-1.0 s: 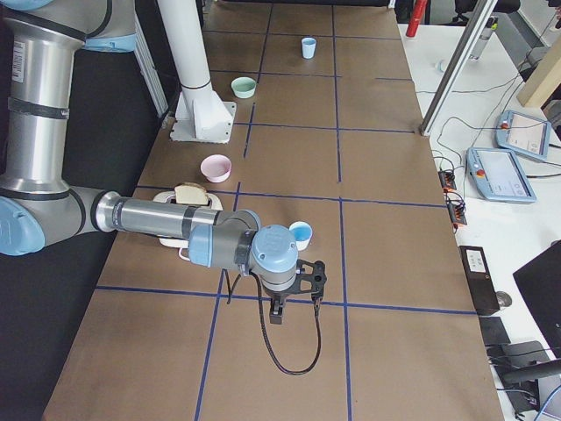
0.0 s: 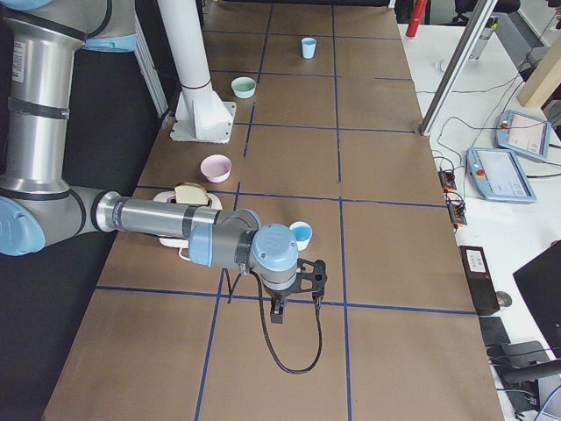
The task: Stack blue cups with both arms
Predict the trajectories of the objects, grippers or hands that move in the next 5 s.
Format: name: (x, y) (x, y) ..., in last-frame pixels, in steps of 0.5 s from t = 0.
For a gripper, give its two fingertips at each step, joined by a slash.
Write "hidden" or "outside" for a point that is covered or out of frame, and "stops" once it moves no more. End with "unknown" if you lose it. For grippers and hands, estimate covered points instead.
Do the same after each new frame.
light blue cup: (309, 47) (309, 47) (309, 47) (309, 47) (309, 47) (309, 47) (308, 47) (307, 47) (307, 48) (312, 58) (309, 85)
robot's left gripper: outside outside outside (306, 1)/(307, 8) (302, 21)/(304, 28) (304, 33)/(306, 40) (303, 38)/(304, 46) (303, 43)/(303, 45) (303, 42)/(304, 42) (305, 54)/(306, 55) (300, 90)/(301, 90)
robot's right gripper: (283, 280)/(280, 313) (284, 280)/(280, 313) (287, 277)/(284, 310) (289, 275)/(287, 308) (291, 274)/(289, 307) (292, 273)/(290, 306) (293, 272)/(292, 305) (294, 271)/(293, 304) (295, 270)/(294, 304) (297, 267)/(297, 300) (299, 266)/(297, 299)

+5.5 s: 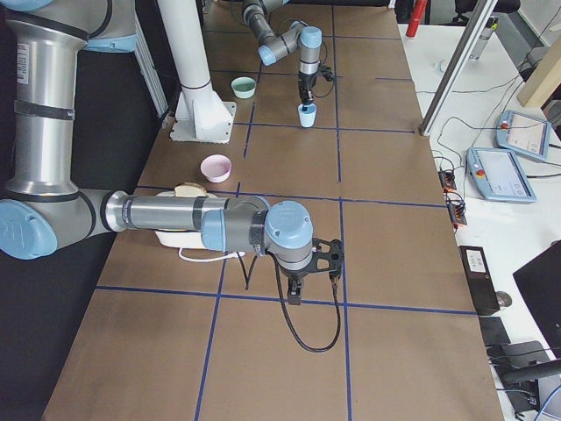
light blue cup: hidden hidden hidden hidden hidden (300, 235) (301, 232) (302, 229) (306, 215) (320, 168) (322, 118)
robot's left gripper: (301, 111)/(301, 111) (299, 111)/(300, 114) (298, 102)/(304, 112) (296, 80)/(302, 90) (291, 49)/(295, 59) (288, 36)/(291, 45) (288, 35)/(291, 45) (288, 35)/(291, 44) (288, 34)/(291, 44) (293, 28)/(294, 39) (301, 17)/(299, 29)
robot's right gripper: (300, 263)/(298, 296) (301, 261)/(299, 294) (301, 260)/(299, 293) (303, 255)/(301, 287) (308, 231)/(305, 259) (302, 225)/(299, 249) (301, 231)/(298, 255) (300, 238)/(299, 251) (302, 225)/(302, 225) (319, 176)/(318, 176) (319, 123)/(319, 124)

